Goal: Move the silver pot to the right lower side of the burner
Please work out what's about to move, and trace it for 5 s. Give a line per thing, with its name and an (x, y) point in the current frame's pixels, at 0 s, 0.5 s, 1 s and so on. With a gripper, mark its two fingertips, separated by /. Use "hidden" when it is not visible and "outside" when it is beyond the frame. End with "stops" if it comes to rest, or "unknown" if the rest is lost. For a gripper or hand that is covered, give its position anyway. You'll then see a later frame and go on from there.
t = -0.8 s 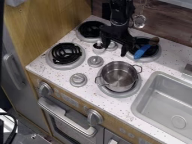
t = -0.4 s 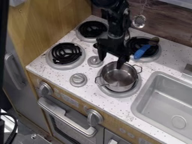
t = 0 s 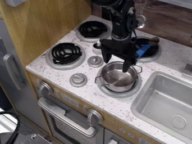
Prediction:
silver pot: (119, 76) (119, 77) (119, 77) (119, 77) (114, 65) (97, 43) (78, 48) (72, 47) (64, 49) (70, 50) (73, 50)
black robot gripper: (107, 62)/(124, 72) (113, 72)/(131, 81) (120, 81)/(137, 91) (124, 85)/(136, 92) (122, 73)/(128, 77) (108, 50)/(111, 53) (89, 53)/(92, 56) (83, 51)/(87, 54) (76, 54)/(80, 55) (86, 50)/(97, 53) (88, 48)/(105, 52)

